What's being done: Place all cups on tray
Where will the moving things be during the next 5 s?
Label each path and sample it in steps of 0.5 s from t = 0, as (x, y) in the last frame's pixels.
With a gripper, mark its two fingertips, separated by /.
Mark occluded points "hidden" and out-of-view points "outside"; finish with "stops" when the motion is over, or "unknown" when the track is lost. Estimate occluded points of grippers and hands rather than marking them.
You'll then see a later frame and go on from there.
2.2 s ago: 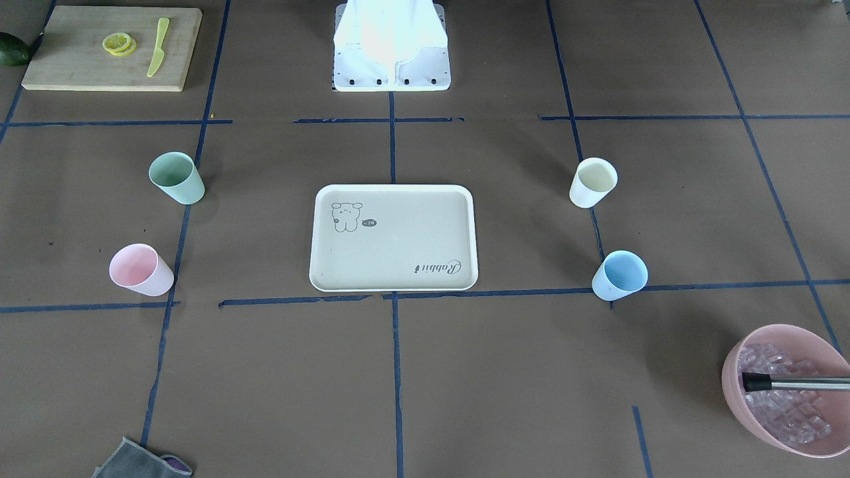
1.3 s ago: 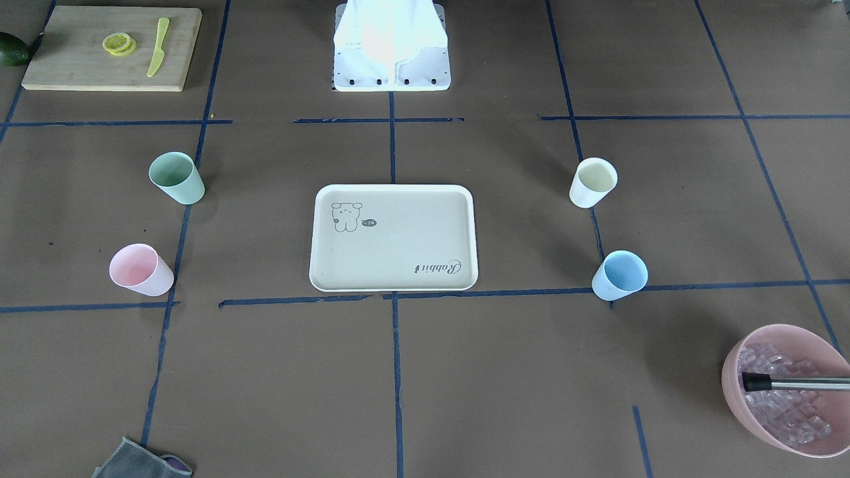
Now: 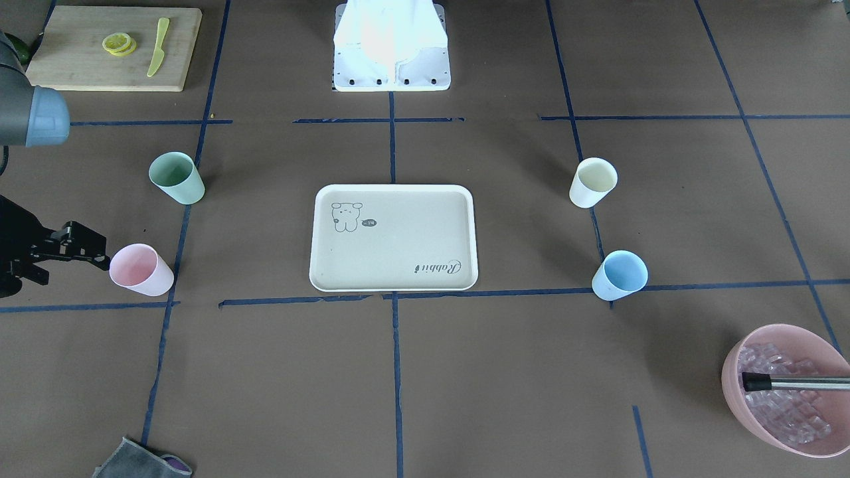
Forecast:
pink cup: (141, 270) (141, 270) (147, 270) (168, 272) (191, 273) (243, 265) (295, 257) (331, 252) stops
robot's left gripper: outside outside outside outside outside outside outside outside outside outside/(805, 197) (730, 189)/(683, 191)
robot's right gripper: (104, 265)/(47, 278) (126, 270)/(70, 282) (141, 268)/(91, 280) (136, 275)/(125, 278) (174, 279)/(173, 280) (287, 257)/(285, 257) (317, 250)/(315, 249) (322, 254)/(307, 251) (302, 261)/(253, 257) (187, 270)/(132, 277) (58, 253)/(1, 271)

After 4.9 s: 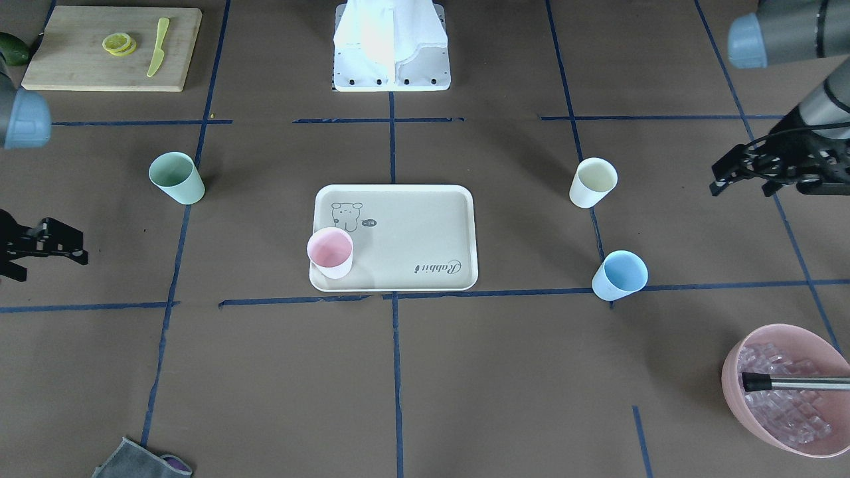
cream cup: (592, 182) (592, 182) (592, 182) (591, 181) (585, 177) (553, 177) (489, 187) (456, 192) stops
robot's left gripper: (764, 194)/(715, 193) (666, 180)/(623, 186) (632, 169)/(591, 176) (622, 172)/(590, 179) (603, 176)/(597, 178) (573, 175)/(571, 175) (489, 181)/(488, 181) (463, 190)/(461, 190) (465, 184)/(453, 188) (523, 157)/(480, 170) (581, 151)/(534, 158)
robot's right gripper: (84, 259)/(28, 275) (33, 245)/outside (32, 245)/outside (32, 244)/outside (31, 244)/outside (32, 244)/outside (32, 244)/outside (32, 244)/outside (33, 240)/outside (56, 225)/outside (119, 185)/(68, 192)

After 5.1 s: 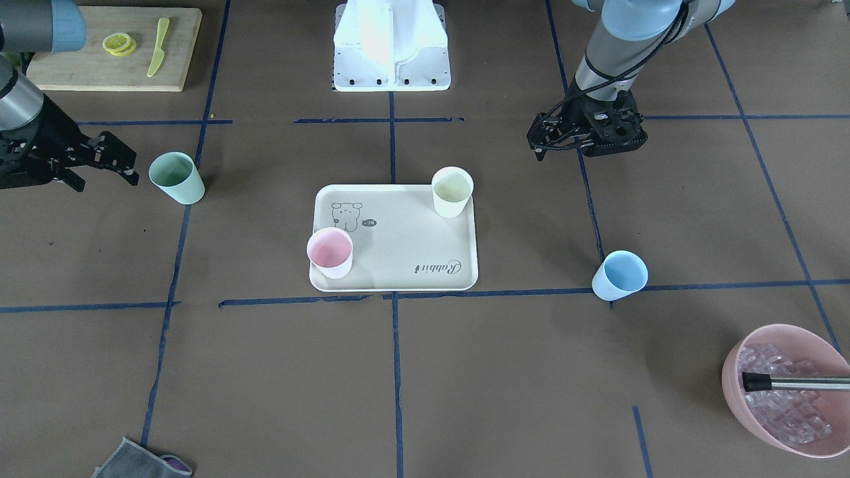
green cup: (177, 178) (177, 178) (189, 178) (225, 177) (261, 177) (289, 181) (311, 188) (332, 195) stops
robot's left gripper: (585, 151)/(538, 158) (586, 151)/(540, 158) (586, 151)/(540, 158) (586, 151)/(540, 158) (587, 151)/(541, 158) (586, 151)/(540, 158) (586, 151)/(540, 158) (587, 151)/(540, 158) (591, 153)/(544, 160) (625, 168)/(576, 173) (686, 194)/(634, 198)
robot's right gripper: (136, 182)/(86, 187) (164, 172)/(116, 176) (175, 168)/(131, 172) (175, 177)/(171, 177) (224, 180)/(223, 180) (303, 179)/(301, 179) (318, 188)/(316, 187) (327, 197)/(299, 191) (295, 197)/(245, 191) (176, 204)/(122, 208) (28, 196)/outside

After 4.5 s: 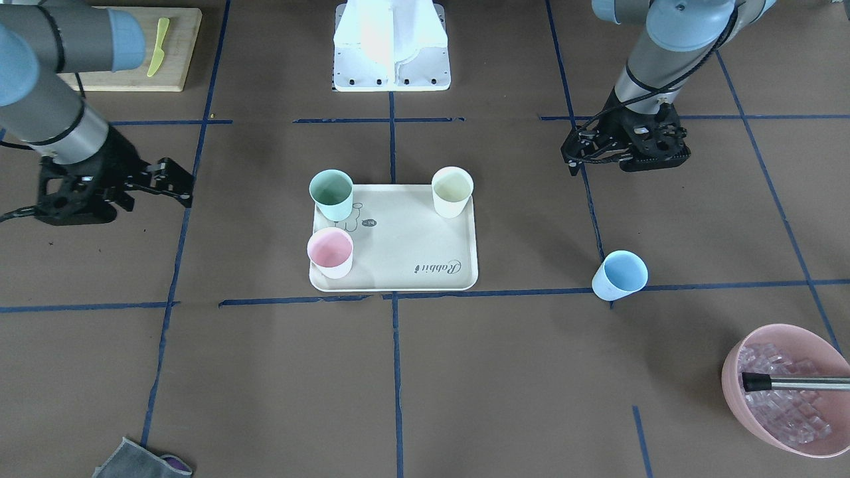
blue cup: (620, 275) (620, 275) (620, 275) (620, 275) (620, 275) (617, 275) (604, 277) (589, 278) (542, 269) (495, 260) (460, 254)
robot's left gripper: (620, 167)/(571, 172) (680, 191)/(629, 195) (716, 226)/(665, 230) (713, 267)/(666, 274) (679, 265)/(635, 273) (660, 265)/(621, 274) (636, 273)/(627, 275) (603, 277)/(601, 278) (518, 263)/(516, 264) (475, 250)/(473, 251) (485, 240)/(456, 252)
robot's right gripper: (190, 203)/(136, 206) (41, 198)/outside outside stops

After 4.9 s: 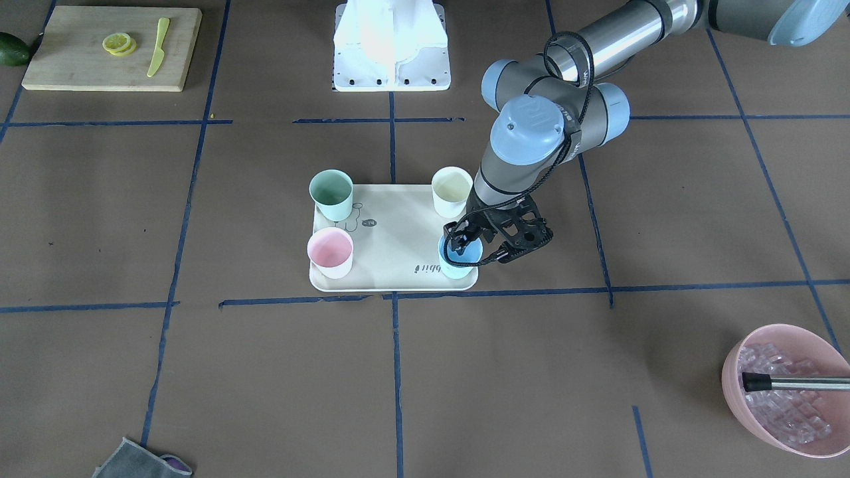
robot's left gripper: (481, 242)/(458, 252) (524, 228)/(482, 243) (646, 212)/(597, 215) (828, 200)/(775, 191) outside/(841, 167) outside/(841, 163) outside/(841, 159) stops

